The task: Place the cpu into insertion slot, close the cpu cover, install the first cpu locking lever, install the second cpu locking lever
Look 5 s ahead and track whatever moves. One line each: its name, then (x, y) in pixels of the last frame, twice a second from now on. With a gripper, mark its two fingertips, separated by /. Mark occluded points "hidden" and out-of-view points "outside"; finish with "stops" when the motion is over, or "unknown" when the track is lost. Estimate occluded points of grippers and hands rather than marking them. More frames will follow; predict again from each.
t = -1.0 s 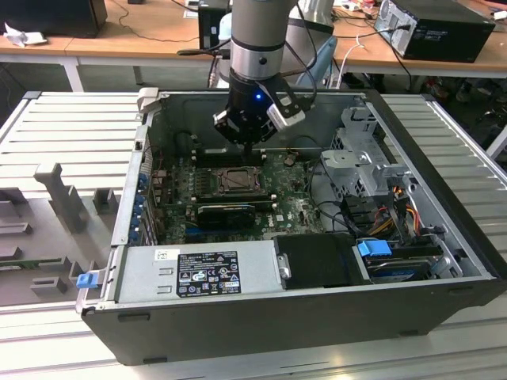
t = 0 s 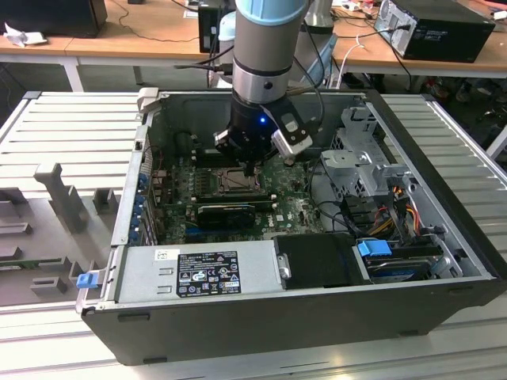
metal CPU locking lever: (238, 183) (238, 183) (238, 183) (238, 183) (238, 183) (238, 186) (237, 188) (237, 191) stops
gripper: (249, 177)/(249, 177) (249, 182)/(248, 183) (247, 187)/(247, 187) (238, 187)/(238, 187) (234, 189)/(234, 189) (228, 193)/(227, 193) (221, 196)/(221, 196) stops

